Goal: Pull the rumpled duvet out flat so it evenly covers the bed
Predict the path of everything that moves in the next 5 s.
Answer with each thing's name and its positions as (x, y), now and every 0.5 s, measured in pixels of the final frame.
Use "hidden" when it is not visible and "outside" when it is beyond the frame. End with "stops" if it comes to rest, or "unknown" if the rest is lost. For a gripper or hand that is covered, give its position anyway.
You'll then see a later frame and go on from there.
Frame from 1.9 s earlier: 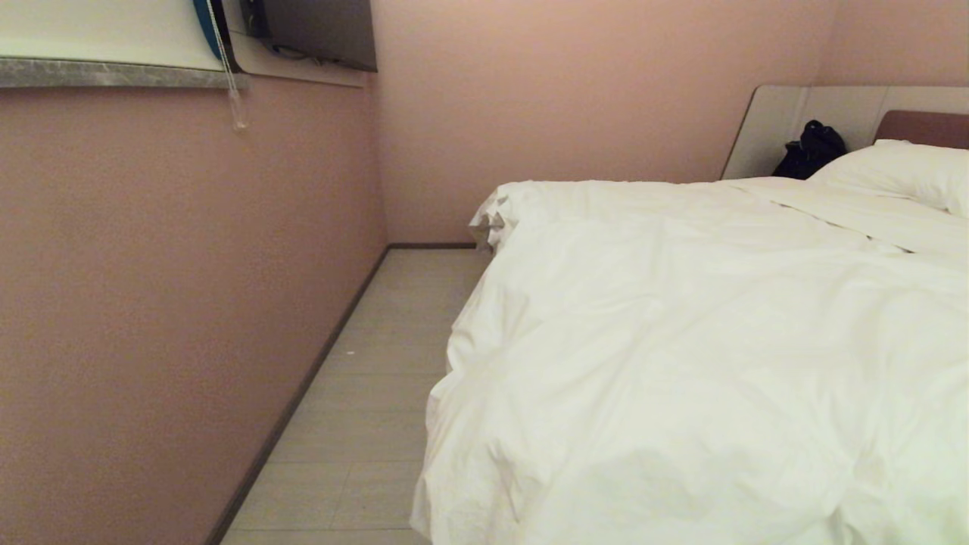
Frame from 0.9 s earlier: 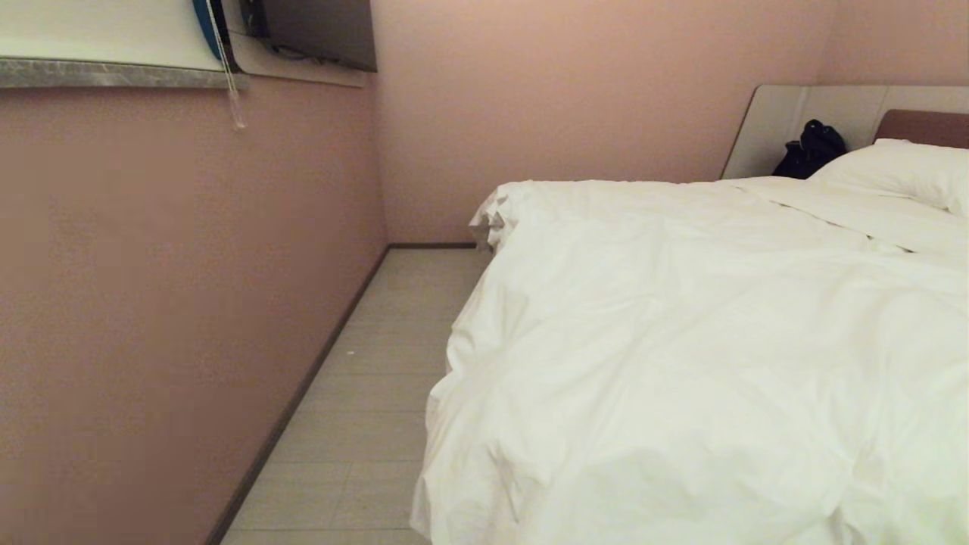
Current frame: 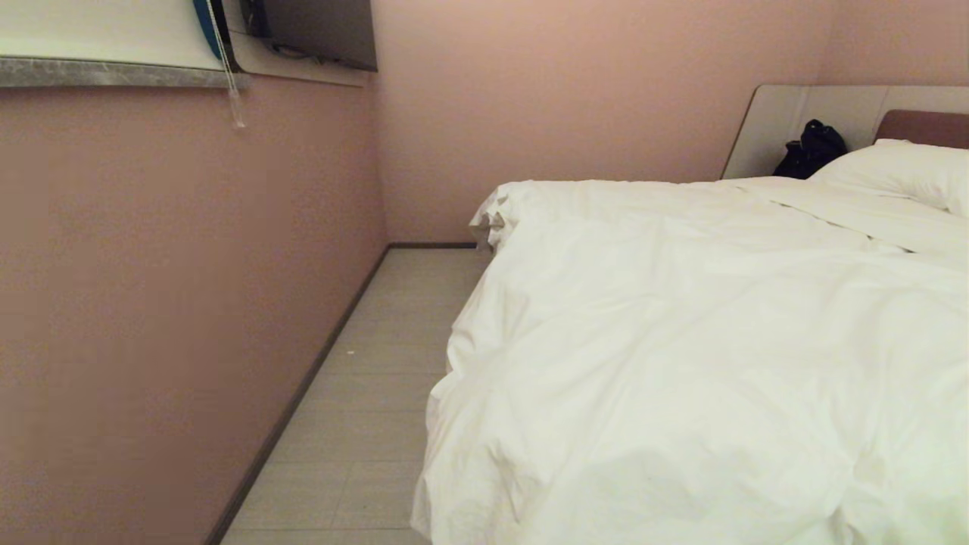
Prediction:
robot's right gripper: outside outside outside outside outside outside (946, 511) (932, 501) (912, 489) (905, 485) (910, 494)

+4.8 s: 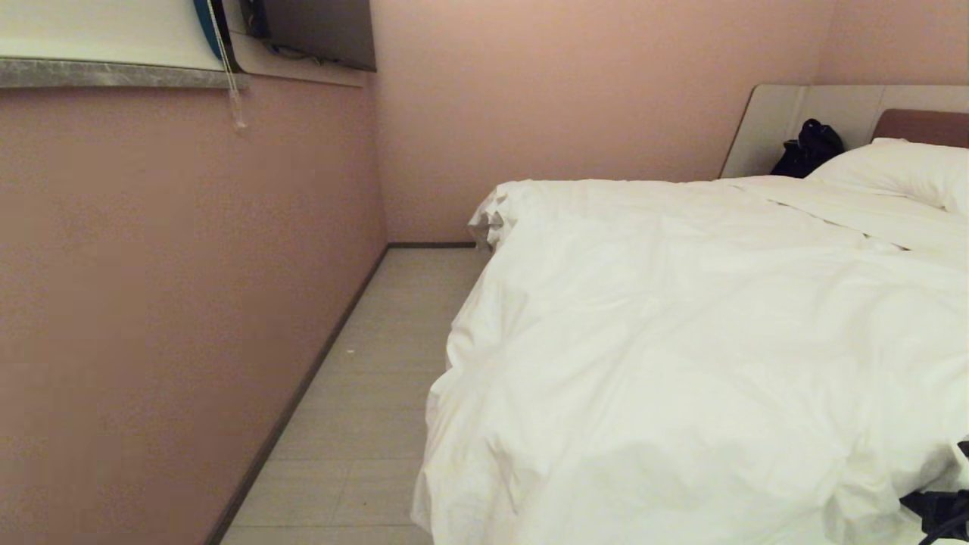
robot's right gripper: (907, 488) (923, 500) (946, 514) (926, 495) (907, 452) (904, 501) outside outside (926, 498) (946, 364) (953, 356)

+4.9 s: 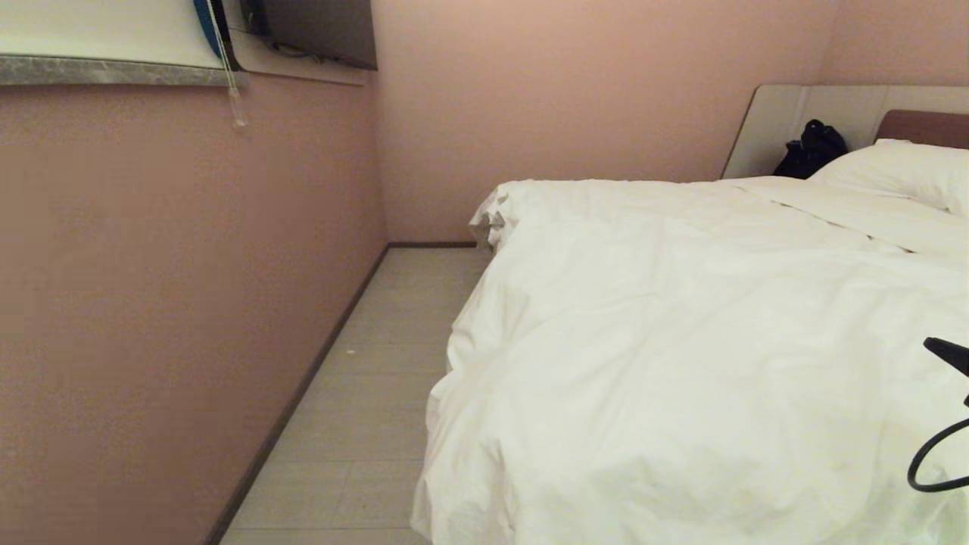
robot's left gripper: outside outside outside outside (57, 521) (228, 430) (310, 404) (339, 428) (356, 436) stops
robot's right gripper: (954, 354) (923, 346) (824, 398) (812, 436) (815, 431) (821, 425) (845, 380) (938, 288) outside outside outside

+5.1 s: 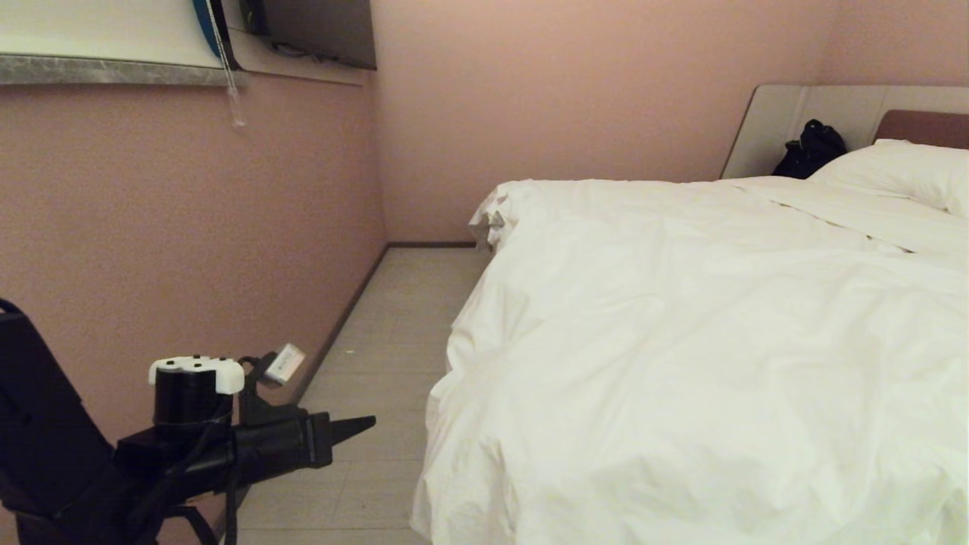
robot's left gripper: (359, 432) (361, 428) (368, 424) (380, 429) (410, 445) (451, 474) (469, 491) (466, 488) (466, 476) (467, 452) (481, 413)

